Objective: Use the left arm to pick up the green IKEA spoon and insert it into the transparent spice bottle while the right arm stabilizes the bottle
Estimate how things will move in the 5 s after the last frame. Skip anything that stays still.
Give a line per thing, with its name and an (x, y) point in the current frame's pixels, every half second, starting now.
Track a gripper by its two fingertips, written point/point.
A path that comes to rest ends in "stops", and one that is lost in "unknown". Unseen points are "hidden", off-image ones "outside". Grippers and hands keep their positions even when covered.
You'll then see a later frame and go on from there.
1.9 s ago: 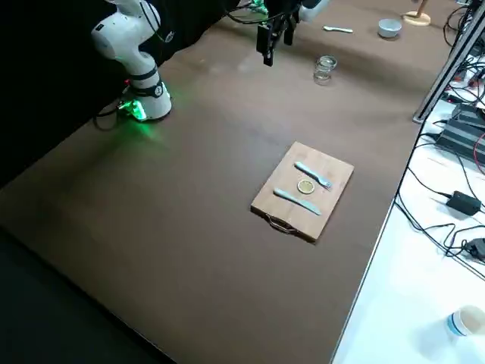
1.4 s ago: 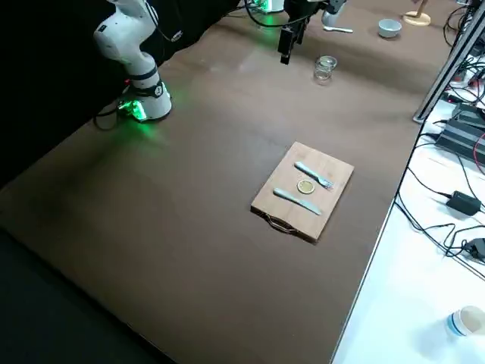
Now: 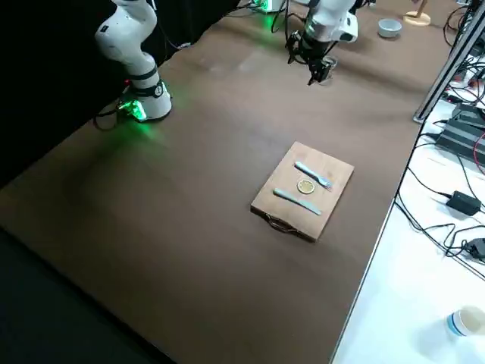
light green spoon: hidden hidden (337, 30) (337, 30) (340, 28) (351, 23) (362, 17) (363, 16) stops
left gripper: (309, 84)/(289, 63) (318, 82)/(295, 66) (327, 81)/(301, 69) (331, 72)/(305, 64) (333, 65)/(308, 61) (333, 68)/(309, 64) (333, 71)/(311, 66) (333, 72)/(313, 68) stops
right gripper: (345, 25)/(349, 15) (345, 30)/(349, 21) (346, 34)/(349, 26) (347, 34)/(349, 28) (351, 32)/(351, 28) (361, 27)/(362, 24) (371, 22)/(373, 19) (373, 21)/(374, 18) (372, 20)/(374, 17) (373, 21)/(375, 18) (375, 23)/(377, 20)

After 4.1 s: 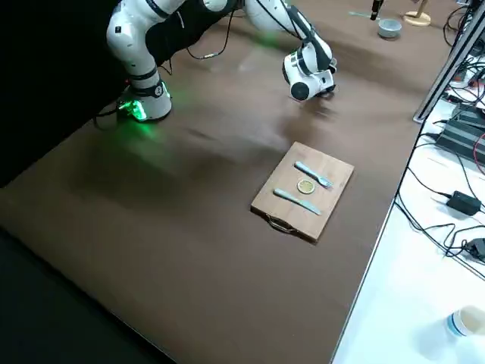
light green spoon: (363, 15) (365, 16) (367, 16) (367, 19) (367, 22) (365, 25) (357, 28) (348, 31) (341, 36) (335, 43) (328, 50)
right gripper: (372, 20)/(374, 17) (374, 21)/(376, 18) (375, 23)/(377, 20) (375, 24)/(375, 21) (375, 25)/(373, 21) (372, 25)/(369, 22) (363, 25)/(360, 21) (354, 24)/(351, 20) (346, 28)/(343, 24) (339, 35)/(336, 31) (332, 42)/(329, 38)

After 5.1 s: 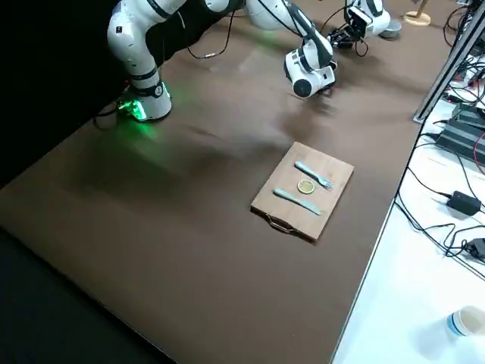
light green spoon: (327, 52) (327, 54) hidden hidden hidden hidden hidden hidden hidden (327, 69) (327, 69)
left gripper: (332, 71)/(315, 67) (332, 71)/(315, 67) (333, 72)/(314, 67) (334, 72)/(313, 67) (337, 72)/(313, 68) (346, 76)/(321, 68) (356, 79)/(329, 69) (351, 78)/(333, 65) (341, 77)/(336, 59) (331, 75)/(338, 53) (313, 70)/(325, 49)

